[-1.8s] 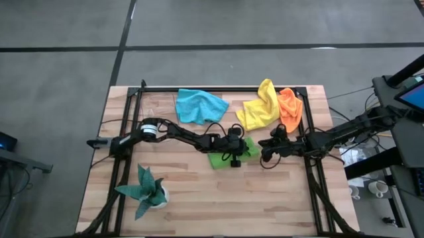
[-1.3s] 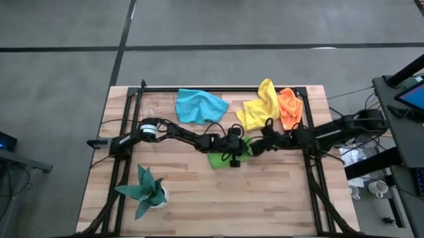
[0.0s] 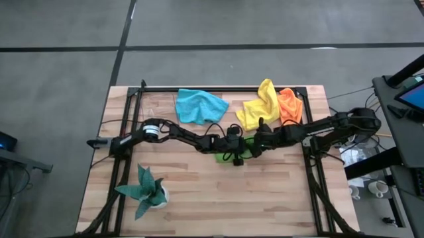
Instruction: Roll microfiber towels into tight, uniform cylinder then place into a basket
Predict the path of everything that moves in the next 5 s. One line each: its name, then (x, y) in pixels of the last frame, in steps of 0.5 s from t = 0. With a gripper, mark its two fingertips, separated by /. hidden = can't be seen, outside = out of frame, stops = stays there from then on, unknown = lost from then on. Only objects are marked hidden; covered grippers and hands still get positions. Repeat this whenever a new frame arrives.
robot's left gripper: (249, 146)/(249, 146) (253, 153)/(253, 153) (252, 153)/(252, 153) (243, 151)/(243, 151) (249, 146)/(249, 146) (248, 144)/(248, 144) (248, 141)/(248, 141) (250, 138)/(250, 138) (249, 136)/(249, 136) (242, 129)/(242, 129) (223, 139)/(223, 139)
robot's right gripper: (259, 143)/(259, 143) (262, 142)/(262, 142) (260, 142)/(260, 142) (258, 141)/(258, 141) (257, 142)/(257, 142) (256, 142)/(256, 142) (255, 143)/(255, 143) (256, 142)/(256, 142) (251, 144)/(251, 144) (250, 143)/(250, 143) (247, 144)/(247, 144)

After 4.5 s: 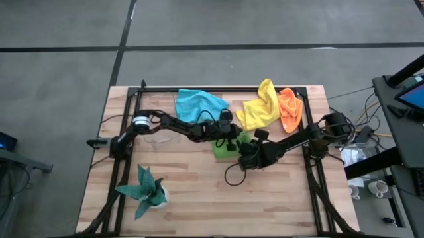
green microfiber towel: (233, 145) (231, 146) (229, 148) (226, 148) (224, 147) (222, 148) (219, 151) stops
robot's left gripper: (242, 129)/(242, 129) (223, 139)/(223, 139) (225, 141)/(225, 141) (225, 141)/(225, 141) (225, 142)/(225, 142) (225, 142)/(225, 142) (224, 135)/(224, 135) (229, 135)/(229, 135) (226, 135)/(226, 135) stops
robot's right gripper: (250, 143)/(250, 143) (247, 144)/(247, 144) (243, 145)/(243, 144) (239, 143)/(239, 143) (242, 137)/(242, 136) (234, 141)/(234, 141) (232, 146)/(233, 143) (231, 147)/(232, 143) (229, 148)/(230, 143) (230, 148)/(230, 143) (238, 147)/(240, 142)

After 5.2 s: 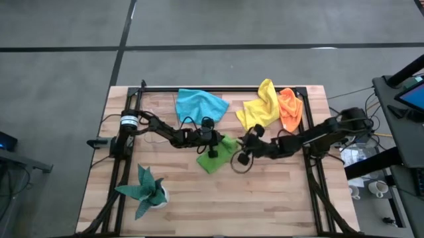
robot's left gripper: (224, 137)/(224, 137) (225, 137)/(225, 137) (224, 137)/(224, 137) (225, 136)/(225, 136) (225, 136)/(225, 136) (225, 136)/(225, 136) (225, 136)/(225, 136) (226, 136)/(226, 136) (223, 145)/(223, 145) (226, 155)/(226, 155) (230, 152)/(230, 152)
robot's right gripper: (236, 140)/(237, 138) (233, 139)/(233, 139) (227, 146)/(227, 146) (223, 146)/(223, 146) (225, 143)/(225, 143) (228, 141)/(228, 141) (226, 148)/(226, 148) stops

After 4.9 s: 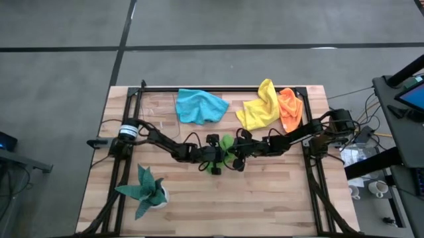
robot's left gripper: (229, 153)/(229, 153) (234, 153)/(234, 153) (232, 150)/(232, 150) (229, 144)/(229, 144) (230, 140)/(230, 140) (229, 143)/(229, 143) stops
robot's right gripper: (228, 150)/(228, 150) (229, 150)/(229, 150) (229, 151)/(229, 151) (231, 152)/(231, 152) (229, 153)/(229, 153) (229, 153)/(229, 153) (228, 149)/(228, 149) (228, 139)/(228, 139) (228, 139)/(228, 139) (232, 142)/(232, 142) (232, 151)/(232, 151)

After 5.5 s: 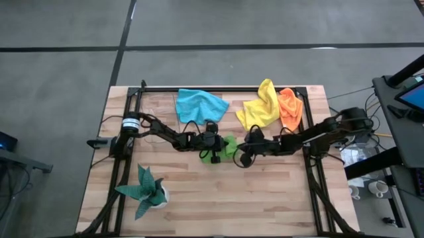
robot's left gripper: (228, 143)/(228, 143) (228, 143)/(228, 143) (228, 143)/(228, 143) (231, 143)/(231, 143) (232, 151)/(232, 151) (230, 152)/(230, 152) (232, 150)/(232, 150) (232, 146)/(232, 146) (230, 147)/(230, 147) (227, 147)/(227, 147) (225, 147)/(225, 147)
robot's right gripper: (237, 146)/(237, 146) (235, 149)/(239, 146) (232, 151)/(235, 148) (236, 149)/(236, 149) (237, 149)/(237, 149) (236, 147)/(236, 147) (231, 146)/(231, 146) stops

